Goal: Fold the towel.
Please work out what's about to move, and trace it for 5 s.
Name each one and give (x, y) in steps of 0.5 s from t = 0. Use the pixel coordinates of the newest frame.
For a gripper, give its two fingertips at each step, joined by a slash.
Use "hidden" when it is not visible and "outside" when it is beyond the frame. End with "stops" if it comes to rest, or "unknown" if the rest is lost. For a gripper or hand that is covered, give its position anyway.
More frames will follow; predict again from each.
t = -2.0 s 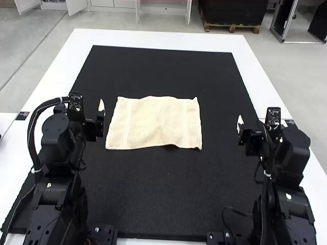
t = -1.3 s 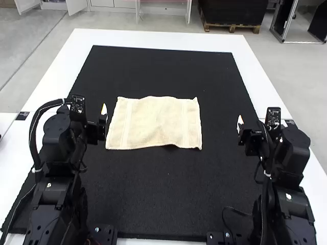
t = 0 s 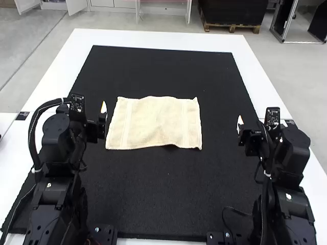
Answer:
robot's left gripper: (77, 101)/(104, 104) (63, 78)/(93, 79) (61, 29)/(92, 30) (77, 53)/(101, 49) (97, 67)/(119, 70) (101, 94)/(121, 95) (106, 101)/(123, 102) (107, 104)/(124, 104) (106, 102)/(123, 102) (107, 106)/(123, 106) (116, 105)/(116, 105)
robot's right gripper: (241, 117)/(267, 114) (256, 96)/(287, 93) (274, 50)/(307, 50) (248, 52)/(273, 53) (227, 73)/(248, 73) (213, 96)/(230, 95) (202, 97)/(218, 96) (200, 100)/(215, 100) (193, 101)/(207, 100) (191, 103)/(205, 102) (195, 105)/(195, 105)

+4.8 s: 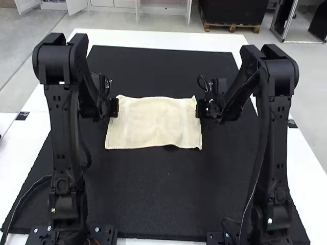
cream towel: (154, 122) (155, 122) (156, 120) (157, 120) (157, 124) (157, 128) (157, 131) (157, 135) (156, 137) stops
robot's left gripper: (114, 106)/(116, 106) (116, 105)/(116, 105) (118, 95)/(118, 95) (114, 96)/(114, 96) (113, 98)/(113, 98) (112, 105)/(112, 105) (109, 113)/(109, 113) (107, 123)/(107, 123) (95, 119)/(115, 120) (86, 117)/(106, 115) (86, 114)/(107, 109)
robot's right gripper: (196, 104)/(197, 104) (197, 104)/(197, 104) (201, 93)/(201, 93) (204, 94)/(204, 94) (205, 98)/(205, 98) (207, 106)/(207, 106) (208, 117)/(208, 117) (207, 123)/(207, 123) (201, 125)/(215, 126) (197, 132)/(212, 131) (194, 131)/(207, 130)

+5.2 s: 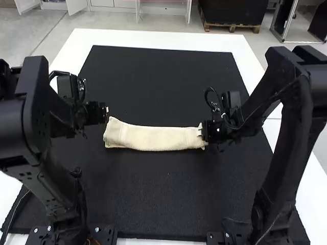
cream towel: (155, 137) (156, 137) (152, 135) (144, 135) (137, 134) (132, 135) stops
robot's right gripper: (198, 131)/(204, 131) (202, 129)/(202, 129) (192, 112)/(192, 112) (162, 113)/(162, 113) (140, 114)/(140, 114) (125, 114)/(125, 114) (117, 110)/(125, 106) (131, 104)/(131, 104) (129, 119)/(129, 119) (120, 134)/(120, 134) (119, 130)/(119, 129)

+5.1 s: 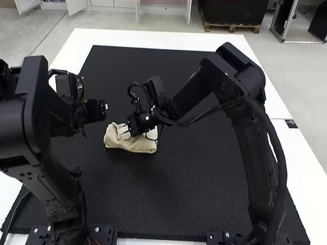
robot's left gripper: (86, 109)/(106, 104) (86, 110)/(106, 104) (86, 109)/(106, 104) (87, 110)/(107, 103) (87, 110)/(107, 104) (82, 88)/(102, 81) (84, 32)/(106, 24) outside outside (49, 14)/(86, 21) (57, 57)/(87, 61)
robot's right gripper: (119, 129)/(119, 129) (124, 121)/(125, 121) (127, 117)/(127, 117) (124, 131)/(124, 131) (117, 141)/(117, 141) (128, 79)/(128, 79) outside outside outside (285, 12)/(308, 0) (258, 68)/(291, 67)

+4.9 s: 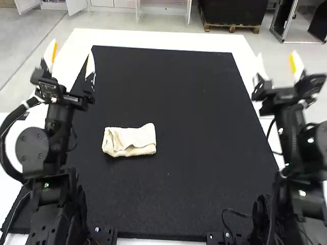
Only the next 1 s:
robot's left gripper: (58, 46)/(90, 53) (64, 98)/(92, 97) (75, 104)/(101, 106)
robot's right gripper: (260, 57)/(294, 53) (256, 109)/(284, 114) (248, 115)/(274, 117)

